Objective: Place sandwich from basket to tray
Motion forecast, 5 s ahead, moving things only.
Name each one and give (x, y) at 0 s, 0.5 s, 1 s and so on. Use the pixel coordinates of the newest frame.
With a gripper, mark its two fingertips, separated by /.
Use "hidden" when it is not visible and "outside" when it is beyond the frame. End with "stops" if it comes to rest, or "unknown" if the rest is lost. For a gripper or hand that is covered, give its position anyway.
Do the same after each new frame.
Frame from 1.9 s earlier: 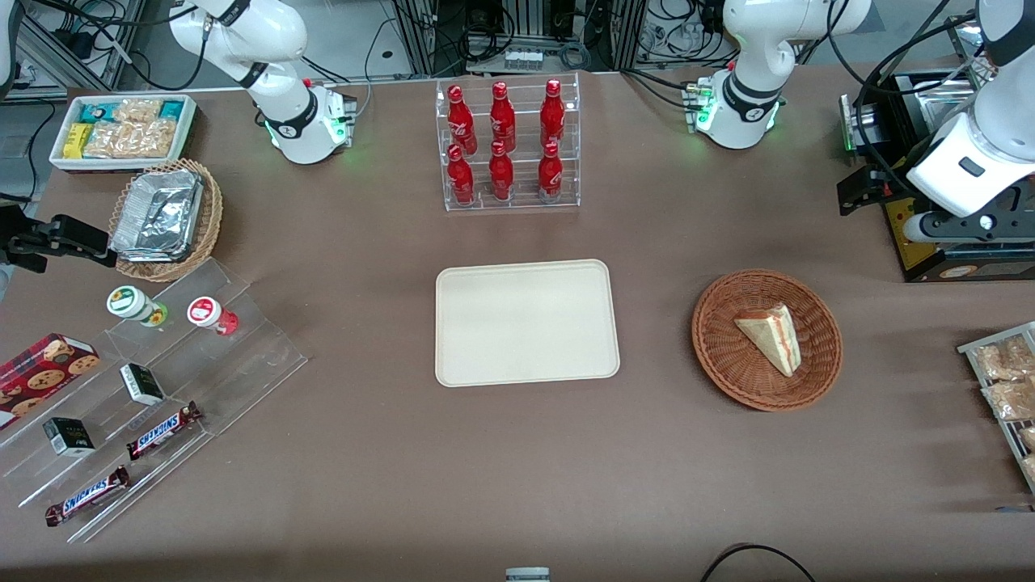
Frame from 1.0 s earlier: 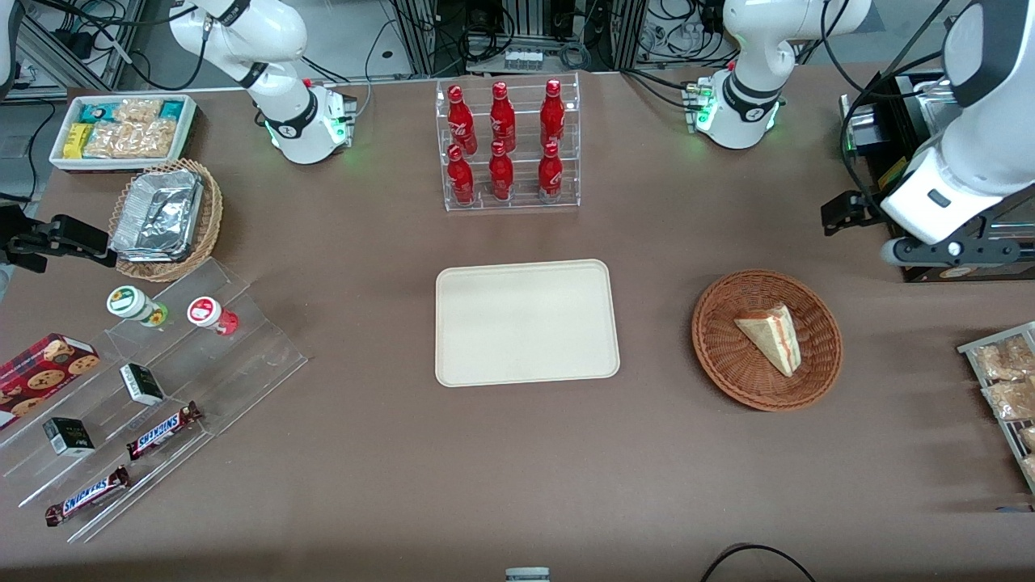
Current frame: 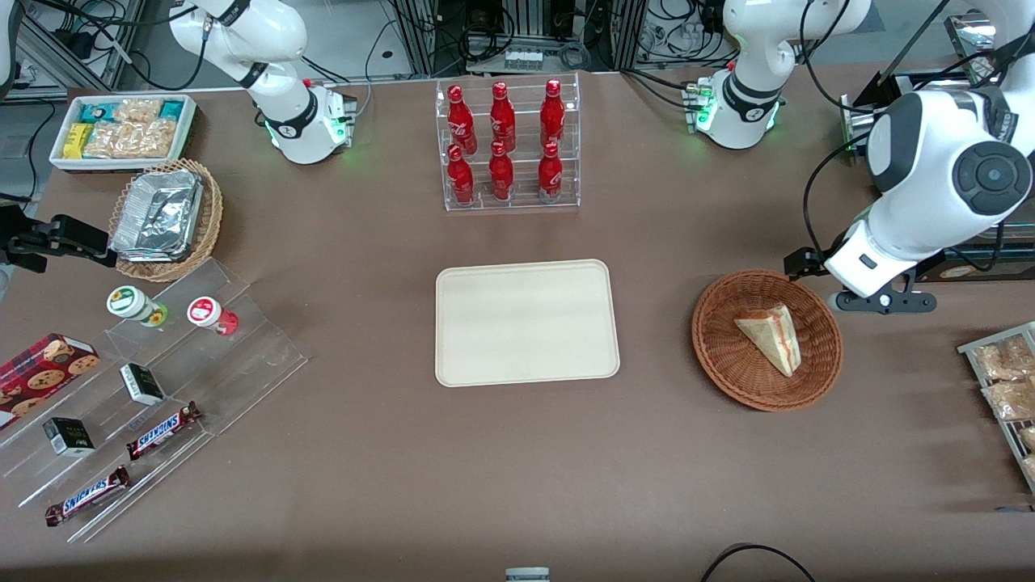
triangular sandwich: (773, 336) (773, 336) (773, 336) (773, 336) (773, 336) (773, 336) (773, 336) (773, 336) (768, 327) (741, 310) (690, 307)
gripper: (794, 275)/(849, 276) (792, 290)/(844, 290) (785, 300)/(834, 292) (777, 312)/(818, 291) (773, 317)/(810, 293) (768, 326)/(803, 301) (759, 335)/(793, 311) (762, 331)/(781, 318) (767, 316)/(775, 311) (741, 289)/(748, 286) (684, 276)/(691, 274)

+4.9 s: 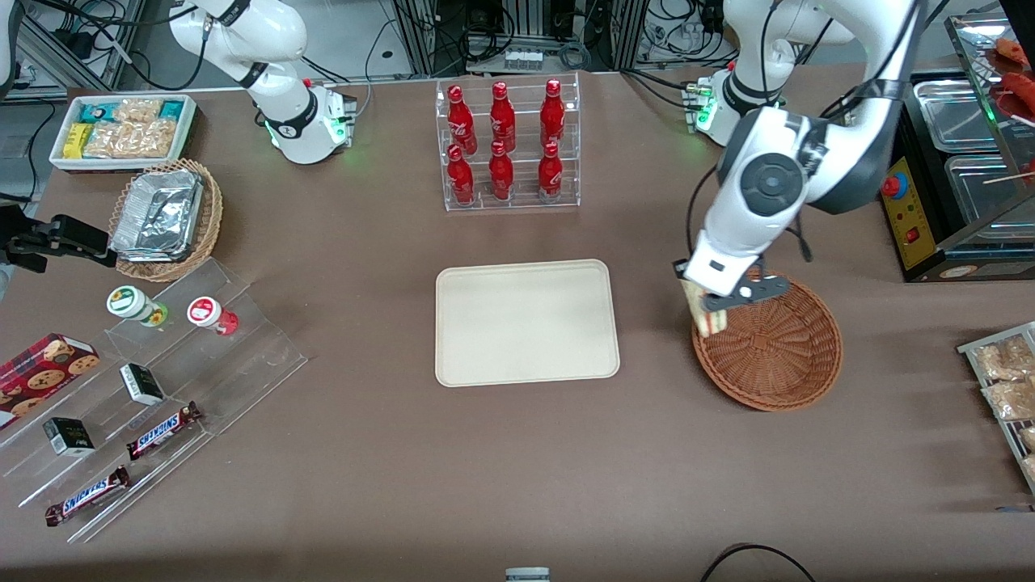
triangular sandwich: (707, 304) (647, 316) (588, 325) (546, 331) (530, 333) stops
gripper: (700, 277)/(707, 275) (641, 284)/(649, 283) (583, 301)/(590, 300) (543, 306)/(551, 306) (525, 313)/(532, 312) (524, 312)/(531, 312) (523, 314)/(532, 313) (507, 314)/(545, 311) (499, 309)/(545, 306) (509, 296)/(559, 292) (557, 307)/(609, 302)

